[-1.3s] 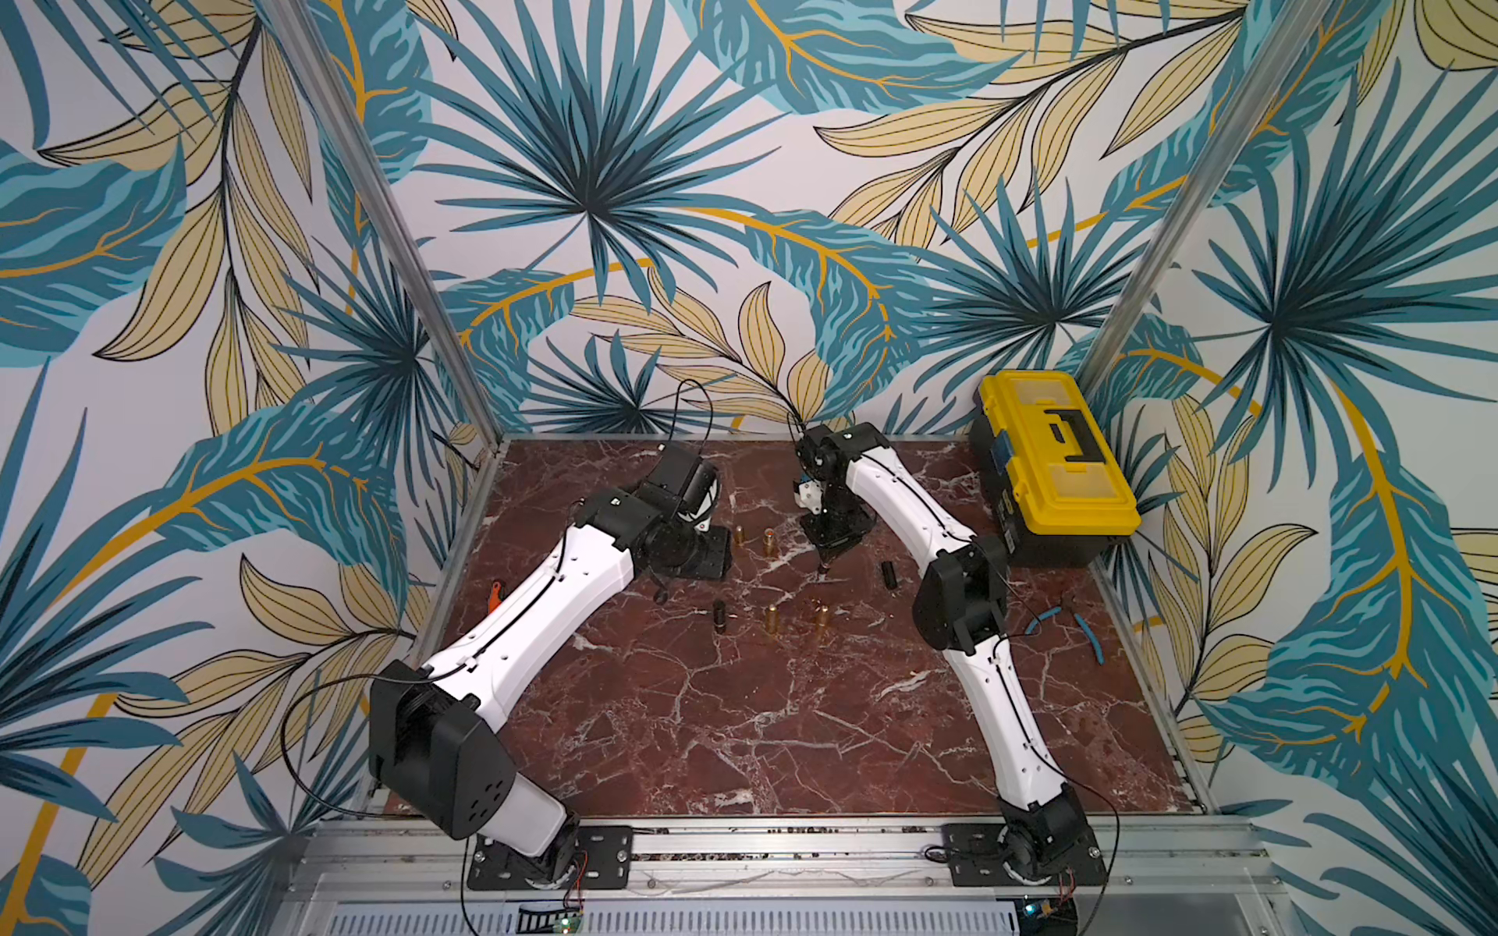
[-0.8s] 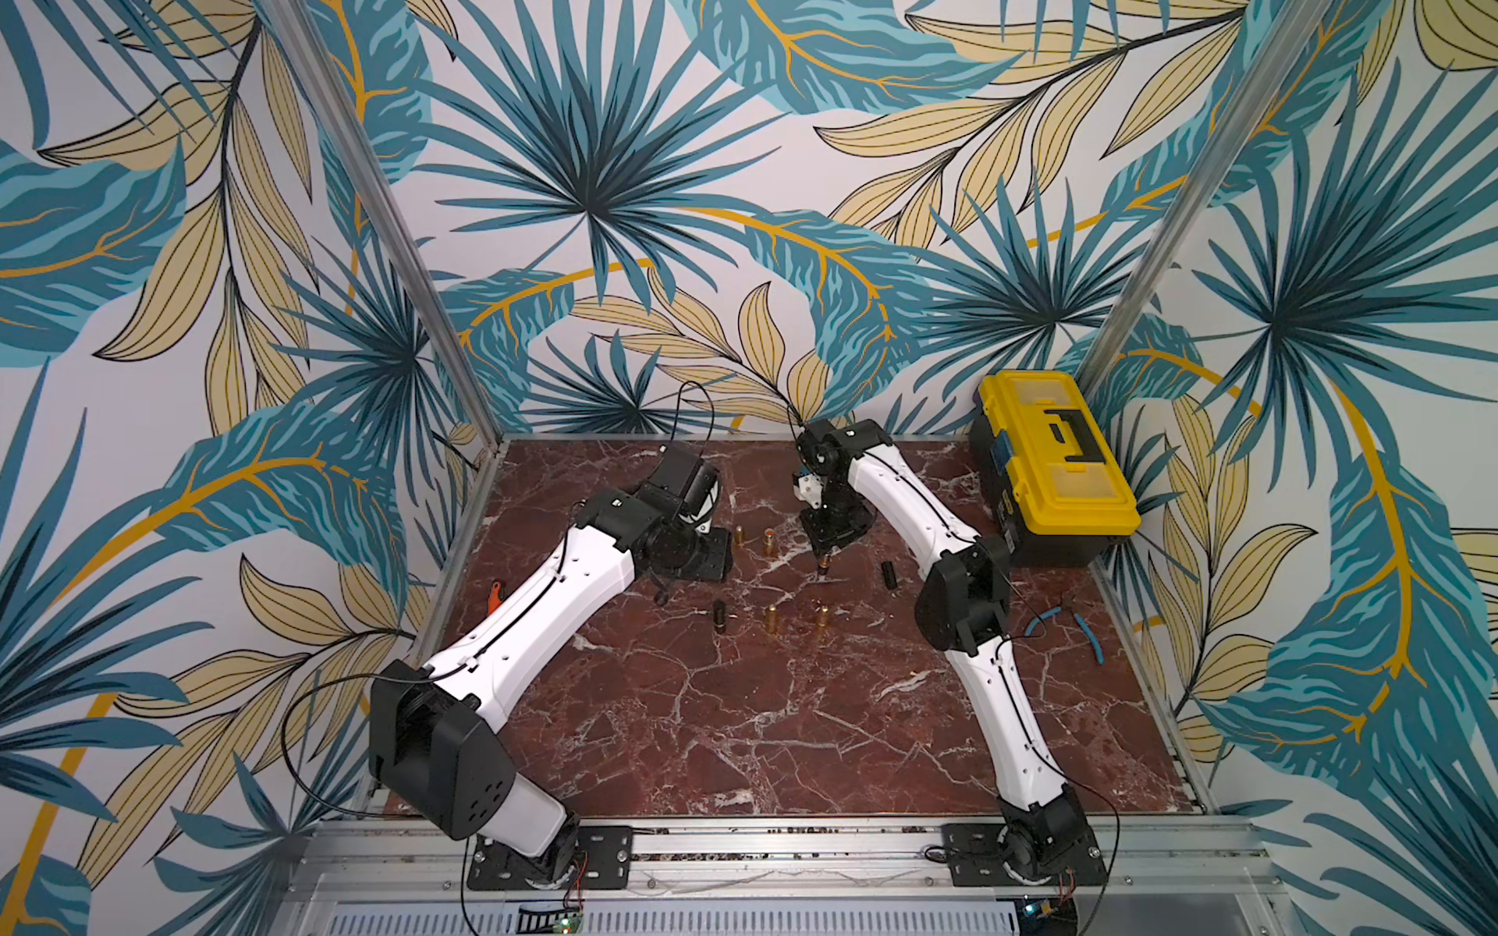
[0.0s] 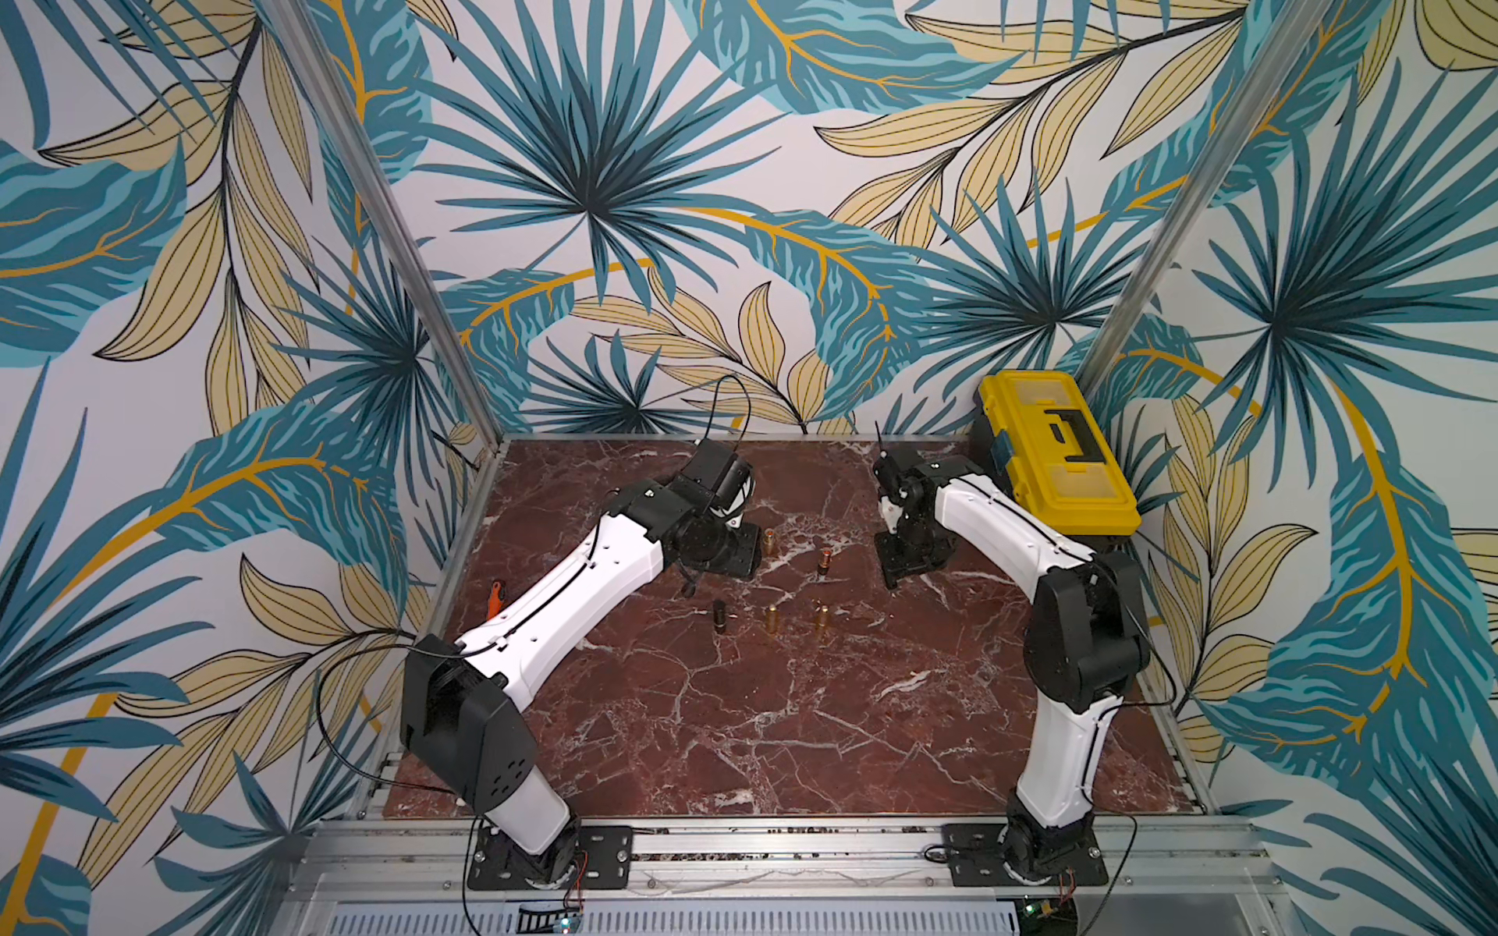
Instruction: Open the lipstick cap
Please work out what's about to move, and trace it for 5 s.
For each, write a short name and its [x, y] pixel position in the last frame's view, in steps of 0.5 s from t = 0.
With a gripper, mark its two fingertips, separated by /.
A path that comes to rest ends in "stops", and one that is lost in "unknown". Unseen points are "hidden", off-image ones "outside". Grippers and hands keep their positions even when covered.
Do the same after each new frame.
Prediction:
black lipstick: [890, 576] [890, 576] [890, 576] [891, 569] [901, 538] [891, 542] [877, 546] [864, 544] stops
robot's left gripper: [730, 557]/[757, 561] [734, 557]/[762, 561] [735, 558]/[762, 561] [736, 557]/[764, 560] [758, 534]/[785, 534] [791, 499]/[817, 492] [840, 531]/[864, 528] [848, 536]/[873, 535] [852, 540]/[871, 540] stops
robot's right gripper: [893, 574]/[914, 569] [884, 565]/[906, 562] [883, 573]/[901, 570] [882, 574]/[891, 573] [895, 532]/[905, 531] [890, 544]/[898, 543] [875, 551]/[883, 547] [862, 553]/[870, 547] stops

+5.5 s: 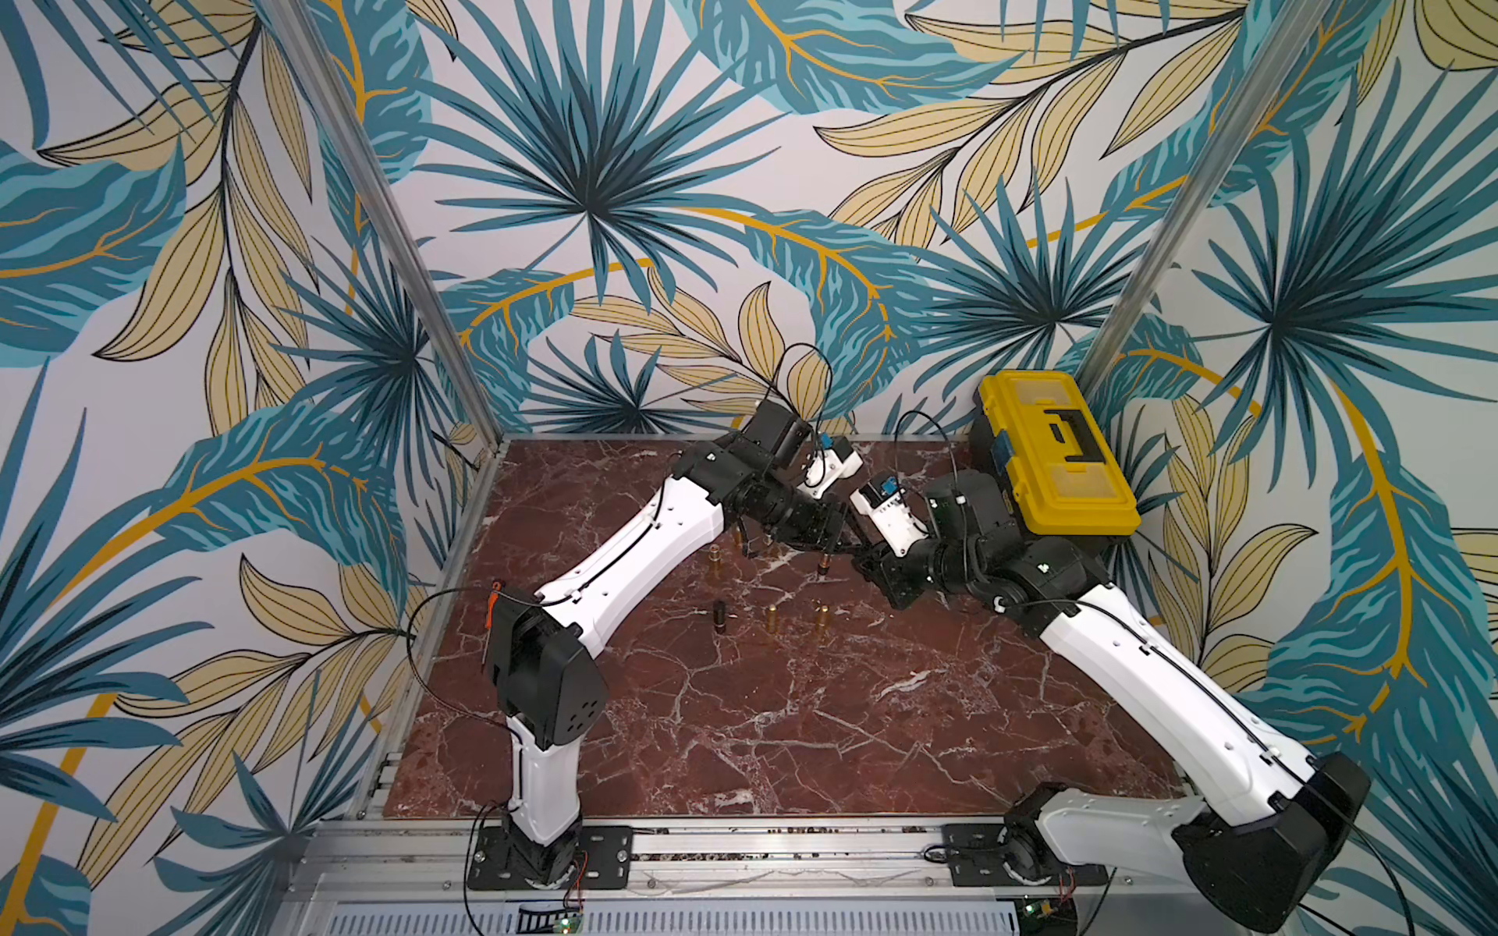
black lipstick: [854, 543] [852, 543] [855, 543] [865, 532] hidden hidden hidden hidden [884, 590] stops
robot's left gripper: [852, 548]/[868, 549] [857, 549]/[866, 550] [857, 550]/[866, 551] [853, 500]/[863, 502] [887, 541]/[896, 547] [885, 539]/[895, 546] [886, 539]/[897, 546] [883, 547]/[894, 554] [878, 553]/[896, 565] [866, 520]/[894, 531] [820, 468]/[853, 474]
robot's right gripper: [856, 562]/[864, 556] [855, 563]/[862, 557] [850, 564]/[870, 548] [903, 539]/[931, 523] [981, 534]/[1021, 527] [971, 541]/[1011, 533] [971, 541]/[1011, 533] [970, 539]/[1010, 532] [969, 539]/[1010, 532] [946, 559]/[983, 556] [903, 586]/[933, 591]

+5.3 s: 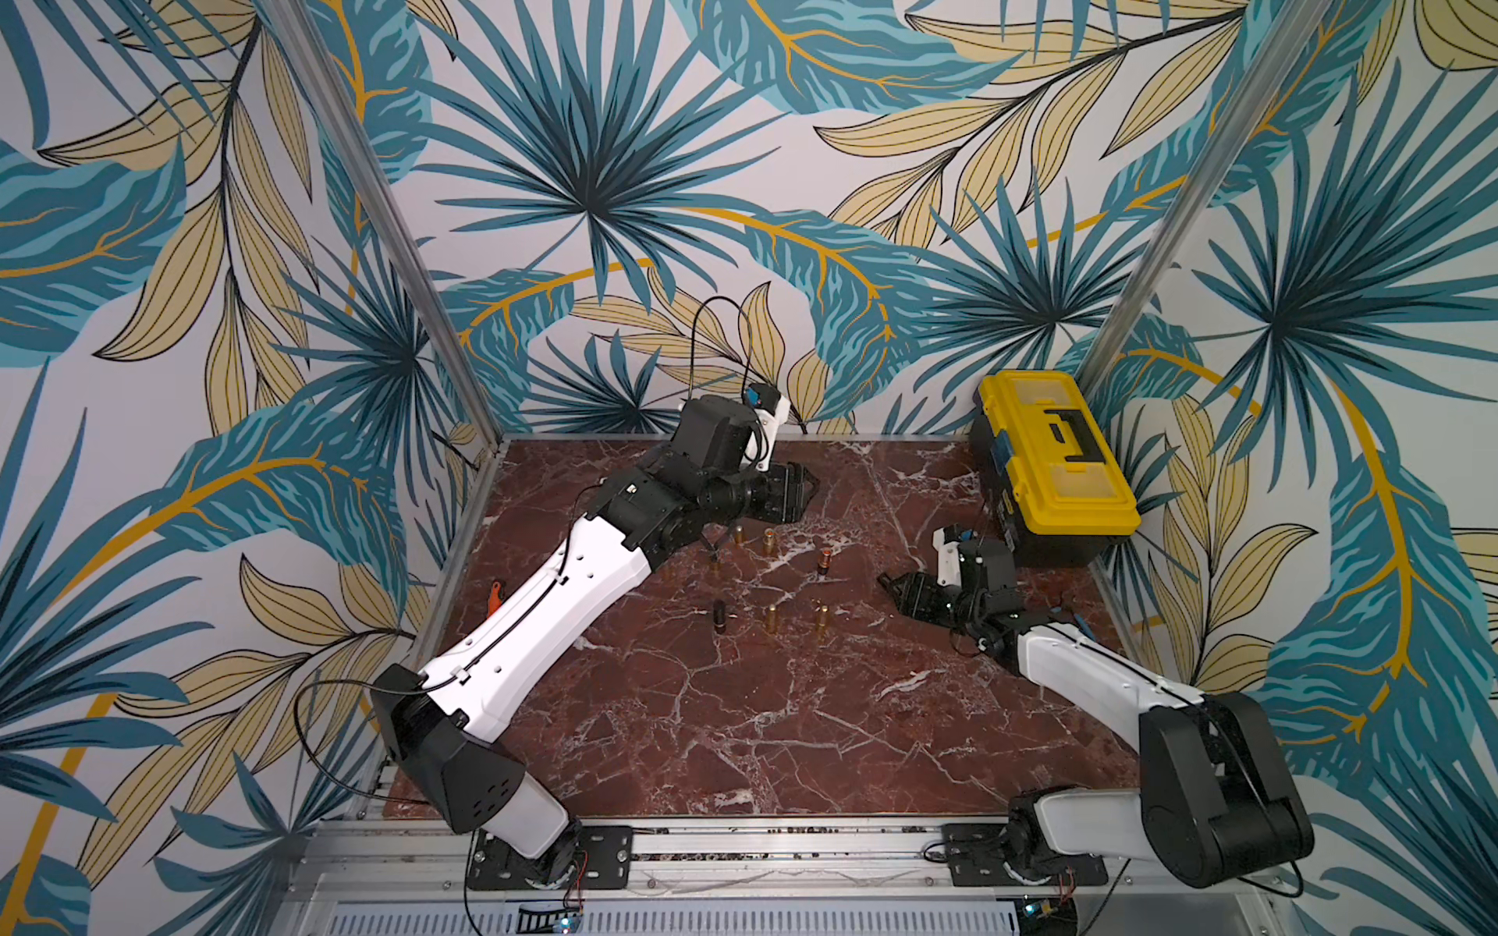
black lipstick: [887, 585] [887, 585] [886, 588] [885, 590] hidden hidden hidden hidden hidden [892, 541] [886, 539]
robot's left gripper: [782, 480]/[815, 485] [770, 484]/[803, 487] [764, 489]/[798, 492] [759, 487]/[792, 489] [755, 488]/[788, 490] [753, 488]/[786, 489] [752, 488]/[785, 489] [750, 494]/[783, 495] [745, 493]/[777, 490] [783, 513]/[808, 505] [845, 525]/[870, 523]
robot's right gripper: [890, 584]/[919, 591] [882, 569]/[909, 575] [876, 574]/[902, 582] [879, 580]/[904, 585] [877, 588]/[896, 591] [876, 587]/[890, 589] [876, 589]/[886, 590] [874, 591]/[884, 591] [878, 579]/[887, 579] [881, 544]/[891, 541] [892, 559]/[903, 553]

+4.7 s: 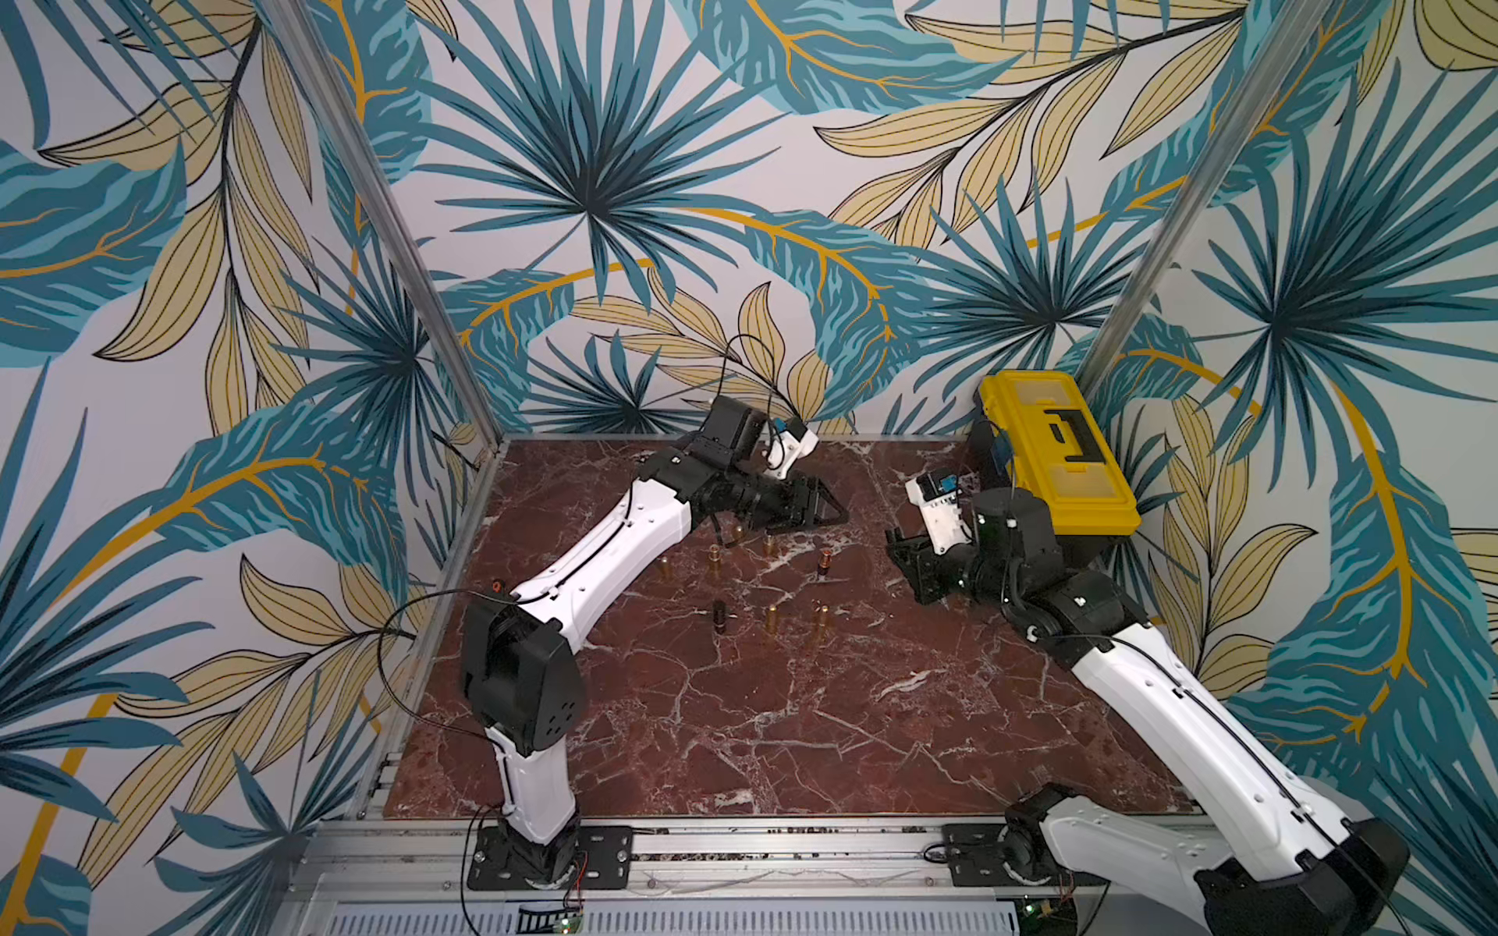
robot's left gripper: [821, 522]/[845, 516] [843, 521]/[869, 524] [850, 546]/[878, 552] [861, 553]/[888, 559] [868, 556]/[887, 561] [870, 556]/[883, 560] [870, 557]/[882, 560] [869, 555]/[880, 558] [827, 546]/[859, 558] [904, 626]/[934, 652] [961, 725]/[980, 757]
robot's right gripper: [889, 549]/[900, 544] [888, 562]/[899, 556] [883, 570]/[893, 563] [878, 571]/[889, 564] [872, 572]/[882, 565] [870, 571]/[881, 564] [870, 571]/[881, 563] [869, 569]/[884, 558] [915, 578]/[947, 571] [1034, 571]/[1073, 582] [1079, 577]/[1115, 588]

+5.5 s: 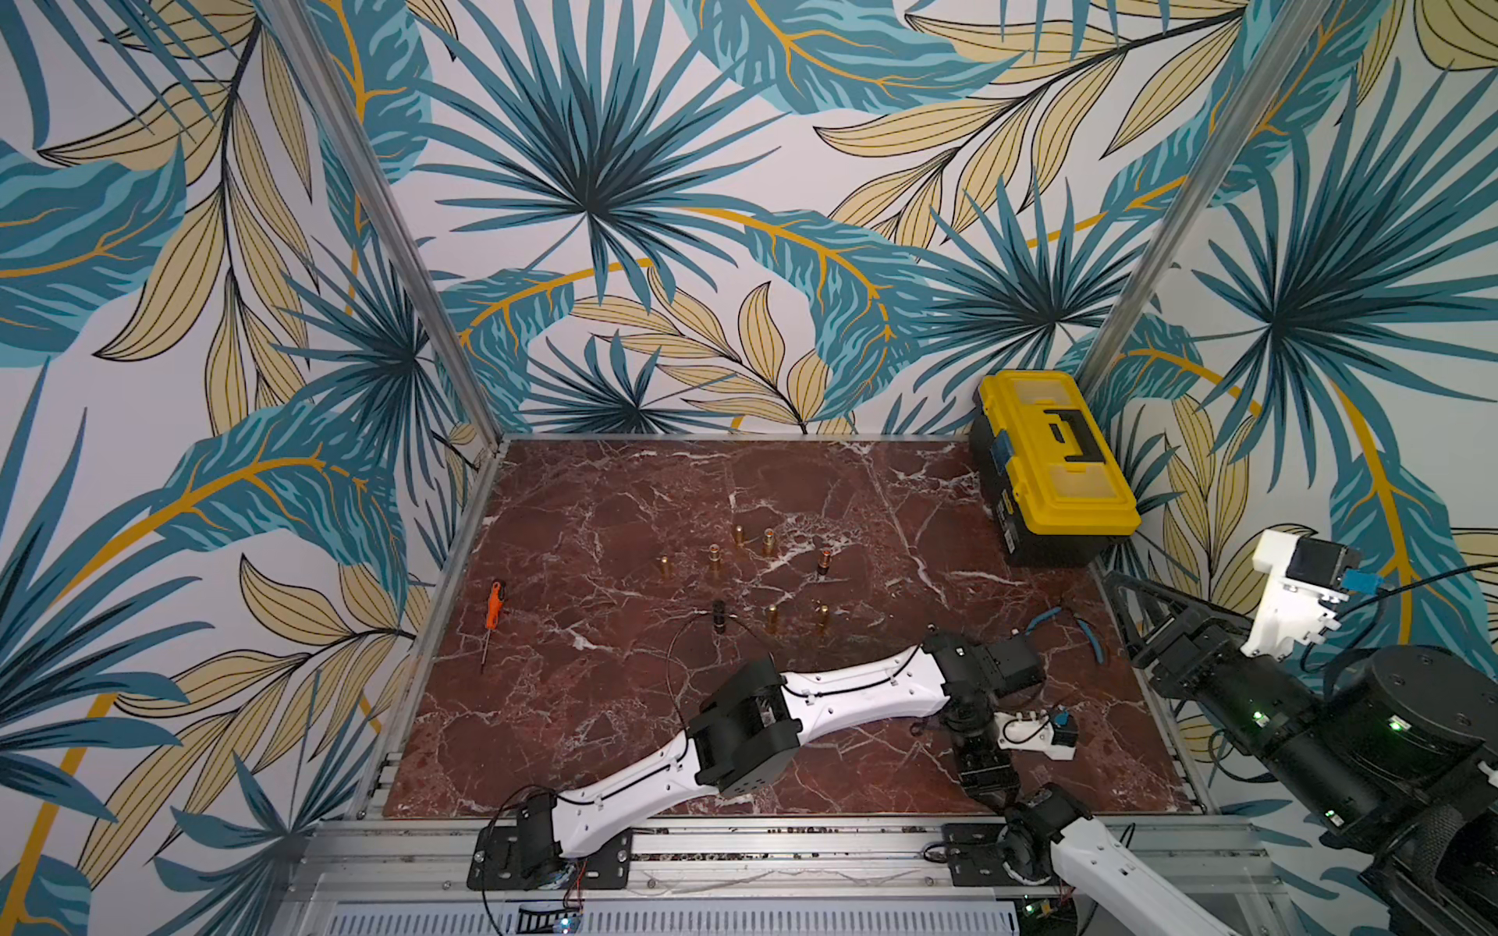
robot's left gripper: [995, 768]/[1006, 806] [939, 645]/[960, 671] [767, 570]/[793, 579] [722, 582]/[748, 588] [714, 595]/[738, 601] [713, 603]/[736, 608] [716, 611]/[729, 614] [716, 612]/[726, 614] [728, 586]/[738, 586] [733, 608]/[743, 608] [732, 604]/[743, 604]
robot's right gripper: [1108, 575]/[1139, 582] [1061, 564]/[1093, 568] [897, 550]/[921, 549] [870, 540]/[895, 538] [862, 542]/[887, 539] [861, 546]/[885, 544] [860, 548]/[885, 545] [846, 557]/[869, 553] [774, 630]/[790, 609] [756, 630]/[770, 604] [748, 628]/[755, 614]

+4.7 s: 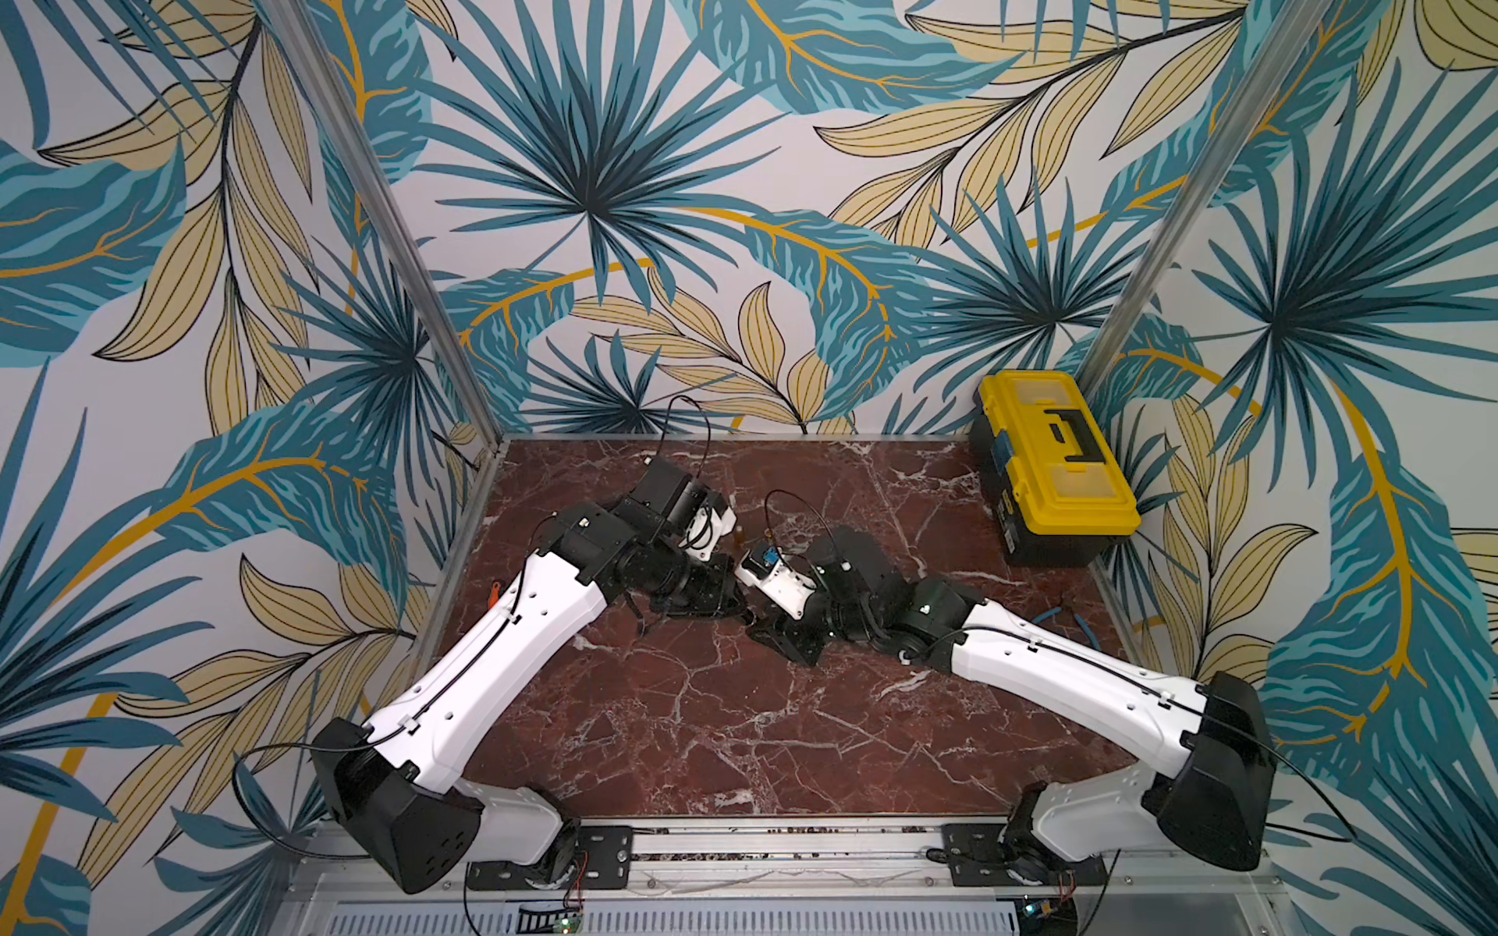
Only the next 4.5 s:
black lipstick: [744, 613] [739, 606] [735, 599] [730, 594] [735, 597] [709, 569] [695, 601] [686, 620] hidden hidden
robot's left gripper: [733, 608]/[743, 607] [731, 602]/[742, 601] [726, 595]/[737, 595] [721, 588]/[731, 587] [721, 585]/[730, 583] [699, 561]/[708, 559] [674, 600]/[685, 599] [675, 613]/[685, 612] [664, 623]/[674, 623] [660, 634]/[674, 633]
robot's right gripper: [749, 633]/[761, 610] [745, 631]/[750, 619] [743, 626]/[749, 616] [743, 619]/[749, 609] [746, 618]/[752, 607] [778, 641]/[784, 631] [781, 640]/[788, 630] [788, 619]/[794, 608] stops

